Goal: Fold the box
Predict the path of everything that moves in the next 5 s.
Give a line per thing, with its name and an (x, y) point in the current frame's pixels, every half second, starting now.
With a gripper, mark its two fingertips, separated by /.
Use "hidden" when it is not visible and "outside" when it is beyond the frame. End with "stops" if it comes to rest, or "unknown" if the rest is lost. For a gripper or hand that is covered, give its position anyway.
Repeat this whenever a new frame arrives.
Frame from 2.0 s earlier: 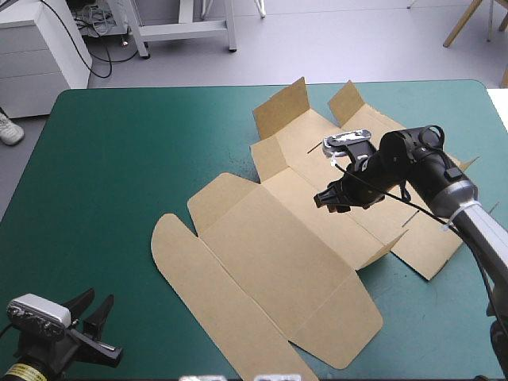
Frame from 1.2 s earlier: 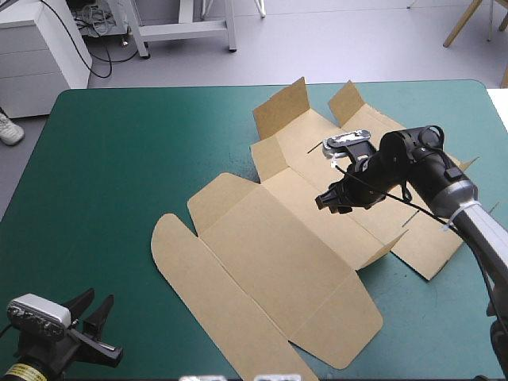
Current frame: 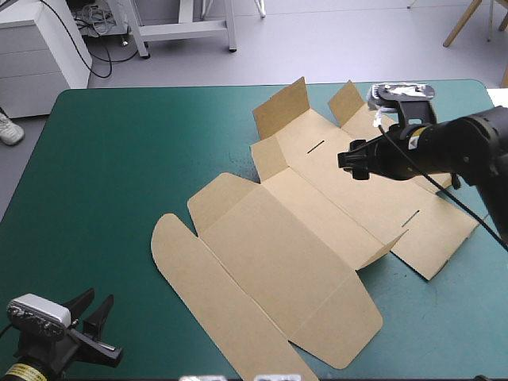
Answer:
brown cardboard box: (314, 232) (314, 232) (314, 232) (314, 232) (314, 232) (314, 232) (314, 232) (314, 238) (305, 238) (296, 231) (292, 234)
right gripper: (351, 144)/(354, 175) (381, 157)/(376, 192) (382, 218)/(381, 245) (377, 244)/(403, 258) (381, 237)/(411, 257) (377, 242)/(399, 257) (380, 247)/(390, 253) (385, 248)/(390, 251) (381, 224)/(385, 226) (361, 193)/(366, 195) (333, 173)/(337, 171)

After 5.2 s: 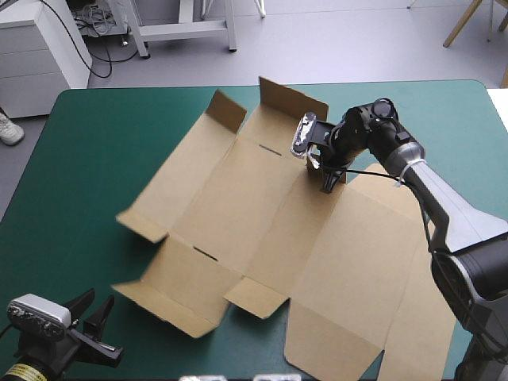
brown cardboard box: (291, 237) (272, 230) (261, 238) (257, 243) stops
left gripper: (93, 290)/(113, 296) (93, 290)/(113, 296) (93, 290)/(113, 296) (93, 290)/(113, 296) (90, 288)/(111, 294) (86, 285)/(108, 292) (84, 280)/(109, 287) (79, 253)/(108, 261) (75, 217)/(90, 229) (77, 194)/(82, 209) (91, 205)/(97, 217)
right gripper: (323, 169)/(326, 166) (288, 163)/(290, 158) (270, 168)/(271, 163) (257, 164)/(263, 147) (278, 152)/(287, 150) (331, 169)/(344, 192) (406, 271)/(429, 272) (416, 288)/(446, 276) (402, 282)/(431, 270) (391, 278)/(421, 266) (388, 278)/(420, 266)

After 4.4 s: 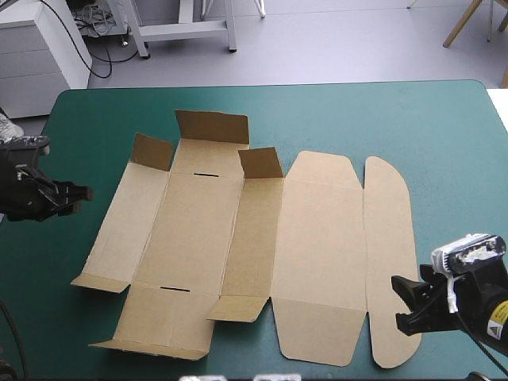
brown cardboard box: (257, 244) (257, 244) (257, 244) (257, 244) (268, 241) (276, 240) (276, 240) (278, 240) (272, 250) (259, 250) (272, 252)
left gripper: (73, 190)/(78, 206) (87, 202)/(93, 214) (102, 213)/(108, 222) (116, 224)/(123, 230) (138, 229)/(142, 232) (158, 212)/(162, 215) (150, 223)/(154, 227) (149, 231)/(153, 235) (156, 213)/(160, 217) (169, 181)/(173, 187) (202, 176)/(205, 182)
right gripper: (392, 278)/(421, 266) (389, 278)/(420, 266) (386, 278)/(420, 266) (383, 278)/(420, 266) (382, 275)/(420, 264) (381, 270)/(420, 261) (380, 267)/(420, 260) (380, 266)/(420, 259) (381, 266)/(420, 258) (382, 263)/(421, 254) (410, 243)/(449, 240)

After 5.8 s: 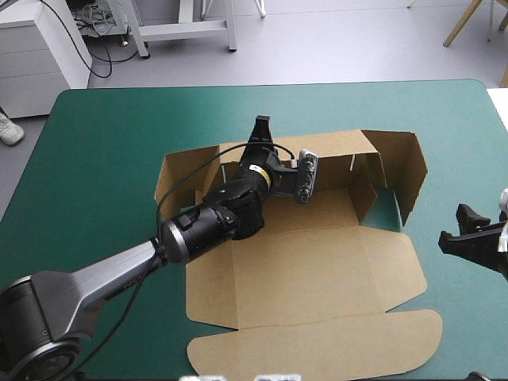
brown cardboard box: (298, 256) (310, 263) (310, 263) (310, 263) (308, 259) (308, 257) (307, 258) (306, 259) (304, 261) (299, 262) (295, 261)
left gripper: (259, 176)/(261, 182) (270, 184)/(272, 190) (271, 183)/(273, 189) (268, 183)/(271, 189) (270, 180)/(272, 186) stops
right gripper: (460, 206)/(500, 214) (438, 178)/(475, 190) (401, 121)/(410, 140) (417, 87)/(416, 118) (408, 90)/(399, 114) (422, 118)/(415, 128) (409, 132)/(405, 139) (400, 146)/(399, 151) (393, 164)/(392, 169) (378, 191)/(378, 197) (370, 207)/(372, 213)

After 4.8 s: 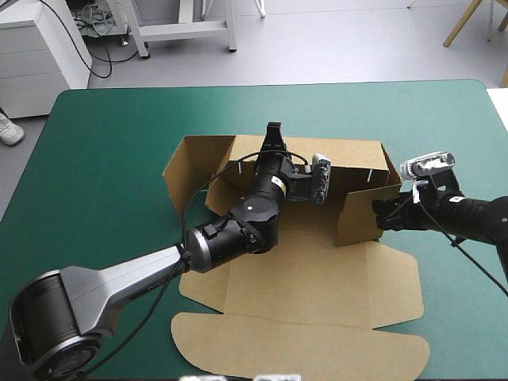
left gripper: (273, 180)/(275, 186) (274, 180)/(276, 186) (273, 180)/(275, 186) (271, 180)/(273, 185) (272, 180)/(275, 186) (269, 179)/(271, 185) (268, 179)/(271, 186) (288, 179)/(292, 206) (269, 174)/(284, 217) (182, 102)/(219, 141) (83, 112)/(106, 120)
right gripper: (373, 203)/(375, 210) (366, 211)/(368, 217) (349, 216)/(351, 222) (345, 202)/(346, 207) (347, 191)/(348, 197) (355, 182)/(356, 189) (363, 179)/(367, 183) stops

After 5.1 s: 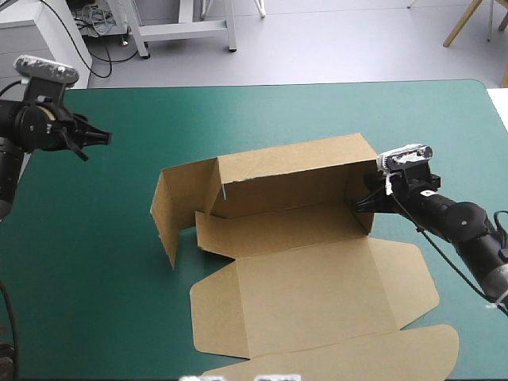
brown cardboard box: (302, 267) (301, 267) (297, 266) (301, 260) (301, 259) (302, 253) (302, 253) (302, 252) (302, 248) (301, 243) (301, 243)
left gripper: (66, 117)/(85, 119) (54, 185)/(78, 185) (56, 206)/(80, 206) (57, 205)/(81, 206) (57, 205)/(81, 205) (58, 204)/(82, 205) (60, 203)/(83, 204) (62, 203)/(85, 204) (62, 203)/(86, 204) (65, 203)/(89, 204) (70, 204)/(94, 205)
right gripper: (364, 177)/(368, 180) (365, 176)/(369, 179) (363, 177)/(368, 180) (366, 167)/(371, 169) (358, 162)/(363, 164) (356, 153)/(360, 160) (373, 126)/(378, 155) (341, 142)/(346, 166) (341, 139)/(344, 161) (333, 145)/(335, 166) (334, 158)/(336, 172)

